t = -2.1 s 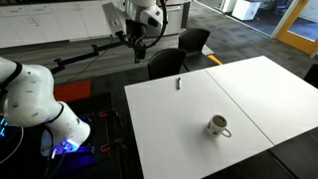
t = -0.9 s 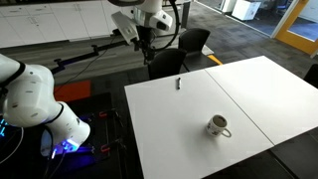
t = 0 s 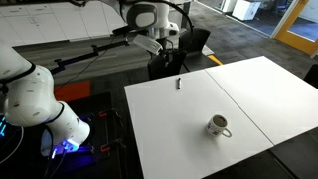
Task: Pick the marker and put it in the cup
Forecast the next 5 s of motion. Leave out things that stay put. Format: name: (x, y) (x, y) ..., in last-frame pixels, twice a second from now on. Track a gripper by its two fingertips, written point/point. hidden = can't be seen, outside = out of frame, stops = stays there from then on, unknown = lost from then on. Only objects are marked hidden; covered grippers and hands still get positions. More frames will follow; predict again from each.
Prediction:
gripper: (166, 65)/(154, 59) (170, 68)/(158, 64) (172, 69)/(160, 65) (171, 68)/(160, 65) (173, 70)/(161, 67) (178, 71)/(166, 69) (180, 73)/(169, 72) (180, 76)/(169, 74) (182, 78)/(171, 76) (181, 79)/(171, 78) (182, 82)/(172, 81)

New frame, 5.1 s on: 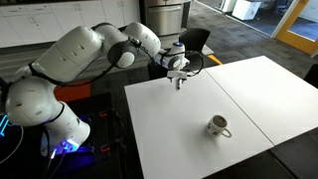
black and white marker: (179, 84) (179, 84) (179, 84) (179, 84) (178, 83) (179, 80) (181, 75) (183, 70) (183, 74) (183, 78) (183, 82)
gripper: (182, 82)/(172, 82) (183, 84)/(173, 83) (183, 84)/(173, 83) (181, 85)/(175, 84) (180, 85)/(178, 84) (182, 80)/(180, 80) (186, 74)/(184, 73) (185, 72)/(183, 72) (182, 75)/(180, 75) (182, 83)/(180, 82) (182, 84)/(180, 83)

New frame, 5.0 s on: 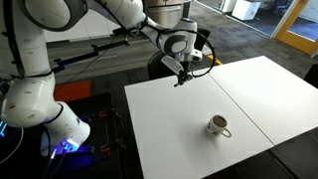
black and white marker: (183, 82) (195, 83) (209, 87) (222, 94) (228, 96) (229, 96) (229, 97) (229, 99) (226, 105) (226, 110) (226, 115)
gripper: (182, 84)/(180, 83) (193, 85)/(191, 84) (206, 90)/(205, 88) (218, 97)/(217, 95) (224, 100)/(224, 98) (224, 100)/(225, 99) (223, 100)/(224, 99) (224, 102)/(225, 100) (221, 109)/(223, 107) (222, 113)/(223, 111) (221, 118)/(223, 116)

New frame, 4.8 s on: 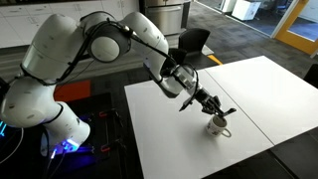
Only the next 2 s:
black and white marker: (226, 114) (226, 117) (226, 117) (221, 124) (221, 124)
gripper: (222, 117)/(223, 115) (221, 120)/(223, 118) (221, 120)/(223, 117) (222, 115)/(226, 107) (219, 103)/(224, 92)

